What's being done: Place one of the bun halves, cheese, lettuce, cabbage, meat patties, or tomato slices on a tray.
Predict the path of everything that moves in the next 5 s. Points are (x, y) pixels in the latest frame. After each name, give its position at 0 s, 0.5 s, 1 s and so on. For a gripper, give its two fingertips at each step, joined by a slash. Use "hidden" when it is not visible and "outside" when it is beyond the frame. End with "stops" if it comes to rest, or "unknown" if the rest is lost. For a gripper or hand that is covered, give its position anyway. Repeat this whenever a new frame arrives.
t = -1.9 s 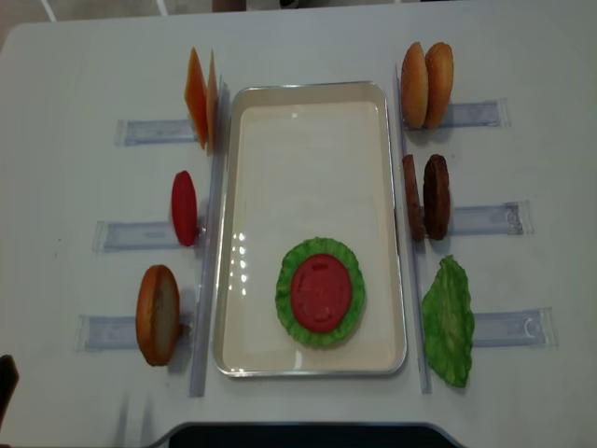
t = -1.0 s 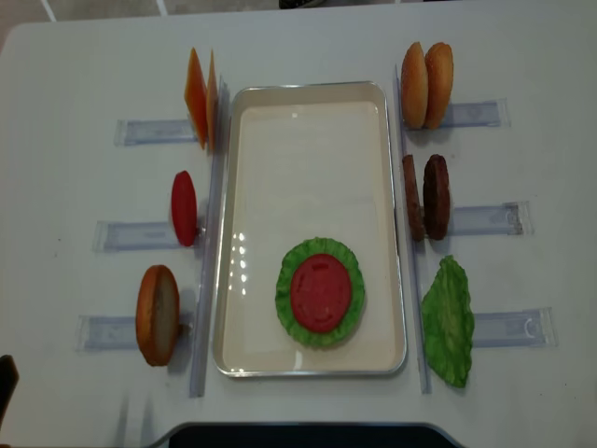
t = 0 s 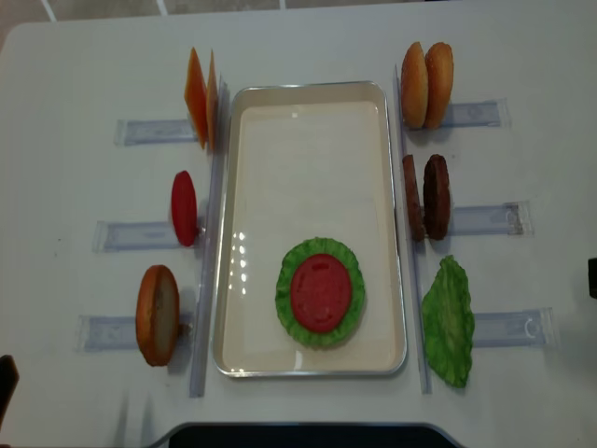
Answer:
right gripper: outside outside (570, 123)/(595, 127) (546, 127)/(590, 130) (483, 153)/(533, 154) (429, 176)/(479, 175) (400, 185)/(448, 182) (385, 189)/(433, 184) (380, 195)/(426, 189) (381, 198)/(426, 192) (386, 196)/(431, 189)

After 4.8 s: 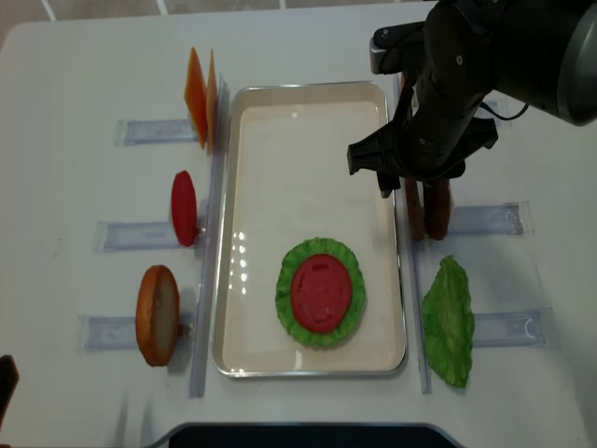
brown meat patty: (413, 198) (413, 198) (414, 198) (416, 198) (419, 196) (416, 185) (408, 183) (336, 233) (285, 252) (292, 262) (299, 271)
right gripper: (385, 197)/(430, 189) (388, 195)/(433, 188) (393, 202)/(431, 196) (403, 204)/(426, 200) (409, 197)/(424, 195) (408, 183)/(420, 183) (397, 180)/(407, 182) (332, 223)/(339, 228) (284, 250)/(290, 258) (290, 258)/(296, 266) (297, 267)/(302, 274)

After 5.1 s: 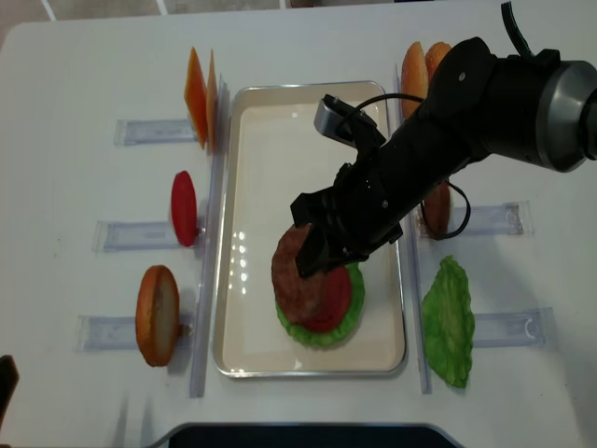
brown meat patty: (300, 273) (305, 270) (309, 267) (310, 271) (312, 278) (315, 280) (317, 282) stops
right gripper: (298, 269)/(303, 276) (303, 266)/(307, 274) (307, 264)/(312, 272) (307, 268)/(312, 275) (310, 274)/(314, 281) (310, 275)/(314, 281) (311, 275)/(314, 282) (342, 240)/(346, 251) (374, 205)/(378, 220) (428, 191)/(433, 210) (497, 190)/(502, 214)

